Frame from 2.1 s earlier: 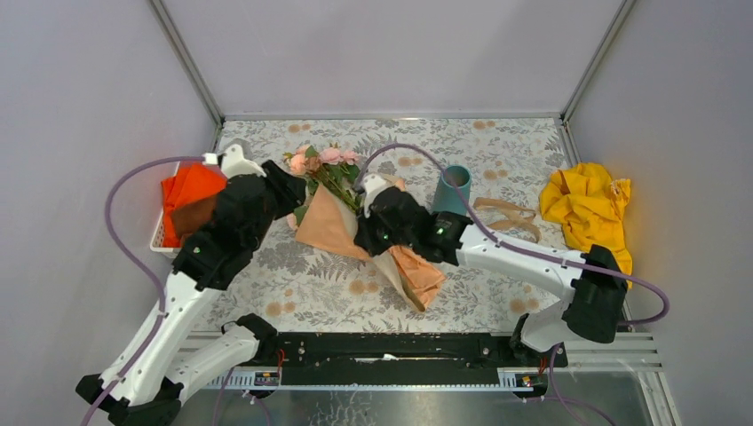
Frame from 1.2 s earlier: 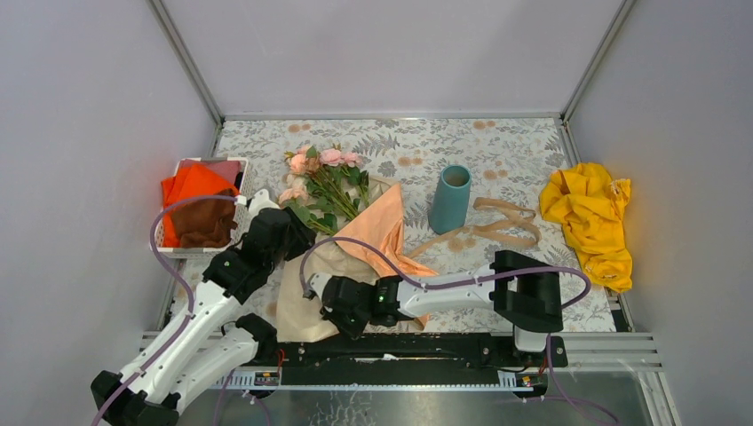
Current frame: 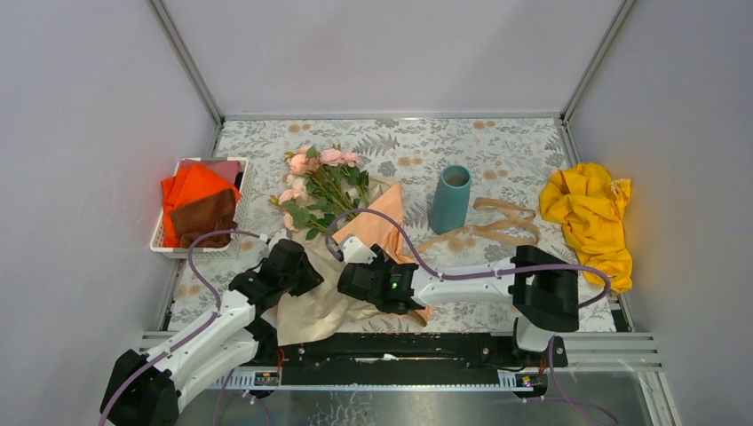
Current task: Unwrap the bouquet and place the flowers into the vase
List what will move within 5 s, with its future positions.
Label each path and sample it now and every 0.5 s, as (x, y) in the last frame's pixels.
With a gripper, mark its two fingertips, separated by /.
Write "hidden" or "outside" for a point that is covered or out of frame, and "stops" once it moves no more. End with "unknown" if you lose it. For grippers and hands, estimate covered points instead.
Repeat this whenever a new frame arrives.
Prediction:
peach and beige wrapping paper: (351, 266) (351, 266) (355, 265) (362, 262) (364, 261) (371, 259) (369, 258) (365, 246) (360, 226) (356, 208) (356, 210)
long peach rose stem: (312, 220) (313, 221) (315, 223) (320, 226) (321, 227) (321, 227) (321, 225) (316, 215) (308, 201) (301, 187) (301, 187)
bunch of pink flowers: (337, 191) (337, 191) (338, 192) (344, 195) (345, 195) (345, 195) (344, 194) (338, 186) (329, 172) (320, 160) (320, 160)
robot's left gripper: (319, 279)/(322, 278) (318, 281)/(321, 279) (318, 281)/(321, 280) (322, 270)/(325, 269) (318, 253)/(322, 251) (309, 237)/(314, 234) (308, 240)/(313, 237) (305, 240)/(311, 238) (301, 239)/(308, 236) (305, 218)/(312, 214) (313, 227)/(317, 224)
robot's right gripper: (374, 279)/(389, 264) (383, 268)/(383, 268) (427, 239)/(427, 239) (469, 251)/(475, 251) (429, 227)/(451, 224) (382, 275)/(407, 259) (384, 289)/(407, 275) (363, 272)/(386, 259) (347, 238)/(369, 227) (363, 245)/(385, 234) (342, 305)/(357, 289)

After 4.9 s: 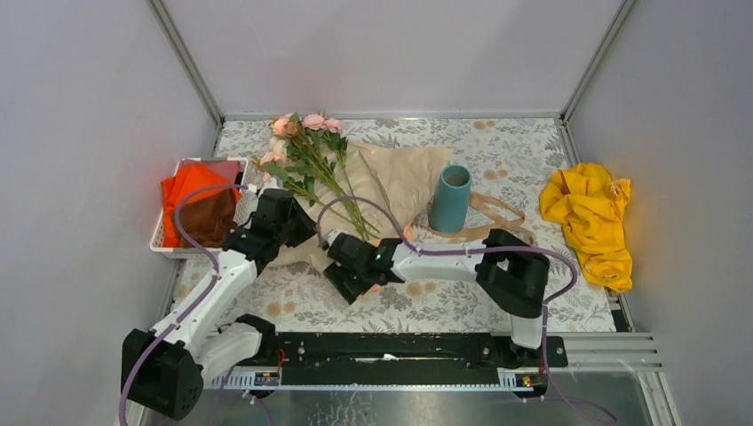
peach and beige wrapping paper: (356, 208) (350, 219) (349, 221) (349, 221) (349, 221) (349, 221) (351, 220) (354, 217) (356, 216) (356, 219) (359, 225)
robot's left gripper: (313, 227)/(317, 225) (319, 266)/(322, 264) (320, 267)/(322, 266) (318, 268)/(321, 266) (319, 266)/(321, 265) (318, 254)/(320, 253) (315, 247)/(317, 246) (321, 245)/(323, 244) (384, 234)/(386, 233) (412, 266)/(413, 266) (428, 304)/(428, 304)
robot's right gripper: (345, 296)/(361, 281) (353, 295)/(371, 277) (362, 257)/(384, 242) (349, 250)/(369, 235) (368, 257)/(368, 257) (364, 259)/(376, 251) (368, 273)/(376, 265) (395, 262)/(395, 262) (423, 290)/(423, 290) (425, 293)/(439, 291) (425, 240)/(452, 239)

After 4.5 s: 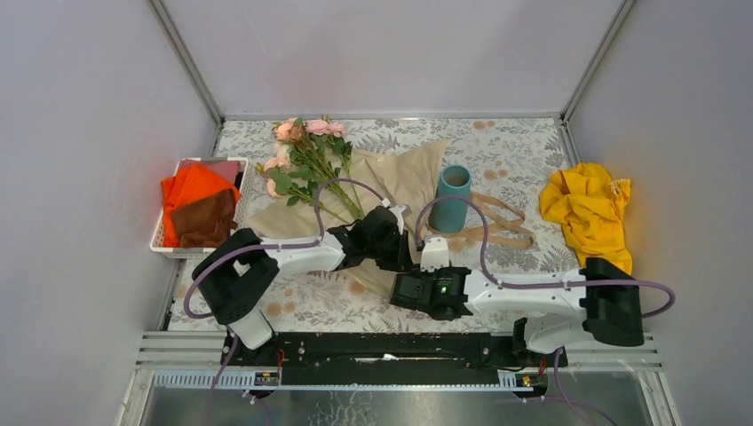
peach and beige wrapping paper: (356, 219) (360, 226) (363, 232) (366, 239) stops
robot's left gripper: (413, 268)/(414, 268) (428, 305)/(429, 306) (434, 322)/(434, 322) (392, 251)/(394, 251) (304, 217)/(323, 213) (290, 212)/(318, 207) (290, 212)/(318, 207) (294, 215)/(322, 211) (298, 219)/(326, 215) (301, 221)/(328, 217) (319, 223)/(346, 221)
robot's right gripper: (425, 291)/(440, 290) (425, 238)/(453, 237) (415, 214)/(445, 211) (408, 181)/(437, 178) (361, 187)/(380, 183) (344, 225)/(354, 219) (345, 230)/(353, 223) (347, 228)/(354, 222) (349, 226)/(349, 226) (343, 222)/(343, 222) (344, 212)/(344, 212)

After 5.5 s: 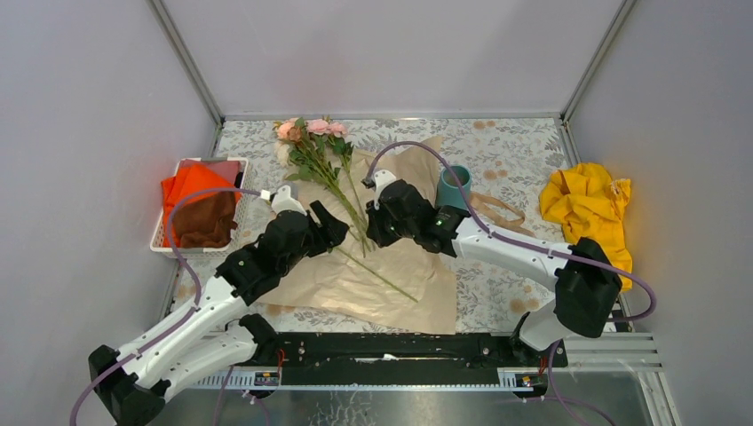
long peach rose stem: (328, 239) (328, 239) (329, 232) (336, 219) (335, 218) (330, 216) (329, 214) (335, 207) (337, 195) stops
robot's left gripper: (327, 233)/(346, 225) (333, 237)/(353, 228) (333, 240)/(353, 231) (338, 248)/(356, 236) (341, 236)/(356, 226) (325, 238)/(341, 225) (341, 258)/(357, 246) (365, 247)/(365, 247) (355, 253)/(355, 253) (356, 252)/(356, 252) (360, 256)/(360, 256)
robot's right gripper: (368, 233)/(368, 233) (383, 277)/(391, 271) (387, 280)/(387, 280) (386, 280)/(386, 280) (384, 278)/(384, 278) (375, 275)/(375, 275) (372, 273)/(372, 273) (370, 274)/(370, 274) (367, 242)/(381, 235) (343, 218)/(356, 213) (331, 211)/(344, 205)

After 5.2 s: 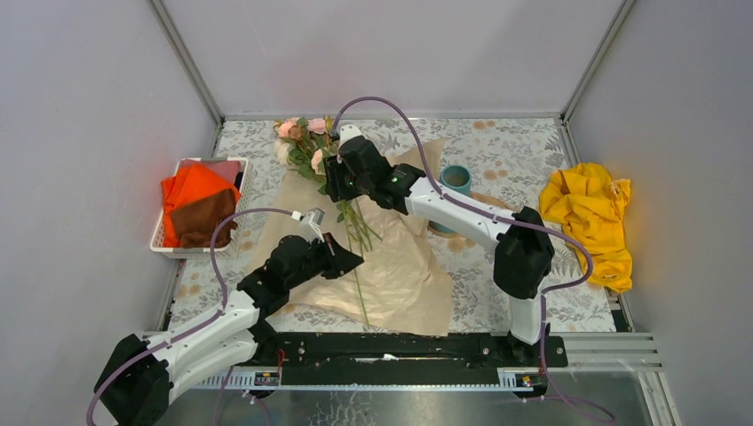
long peach rose stem: (340, 197) (340, 194) (349, 190) (403, 143) (458, 96) (491, 63) (487, 53) (490, 53) (495, 60) (491, 74) (482, 90)
robot's left gripper: (363, 259)/(363, 259) (366, 262)/(366, 262) (359, 256)/(367, 257) (353, 258)/(363, 258) (352, 260)/(362, 259) (352, 260)/(362, 259) (348, 261)/(358, 260) stops
robot's right gripper: (327, 190)/(340, 185) (335, 192)/(335, 192) (341, 188)/(341, 188) (361, 150)/(361, 150) (441, 71)/(441, 71) (477, 46)/(477, 46) (473, 41)/(473, 41) (478, 43)/(478, 43) (483, 58)/(483, 58) (480, 72)/(480, 72) (468, 93)/(468, 93)

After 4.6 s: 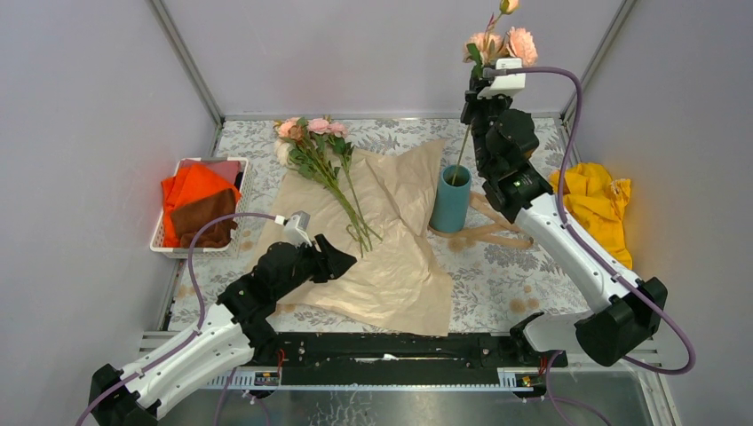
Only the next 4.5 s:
long peach rose stem: (489, 78) (479, 94) (475, 110) (474, 114) (473, 110) (464, 108) stops
robot's left gripper: (344, 260)/(355, 258) (344, 259)/(355, 258) (344, 260)/(355, 258) (344, 262)/(355, 260) (344, 262)/(355, 260) (344, 262)/(355, 260) (329, 252)/(342, 248) (287, 244)/(302, 233) (283, 249)/(298, 237) (283, 252)/(297, 240)
robot's right gripper: (475, 78)/(475, 78) (466, 96)/(466, 96) (460, 112)/(461, 112) (454, 124)/(468, 123) (450, 127)/(485, 125) (480, 126)/(518, 130) (467, 121)/(486, 117) (360, 197)/(373, 189) (358, 232)/(367, 229) (351, 229)/(359, 225)

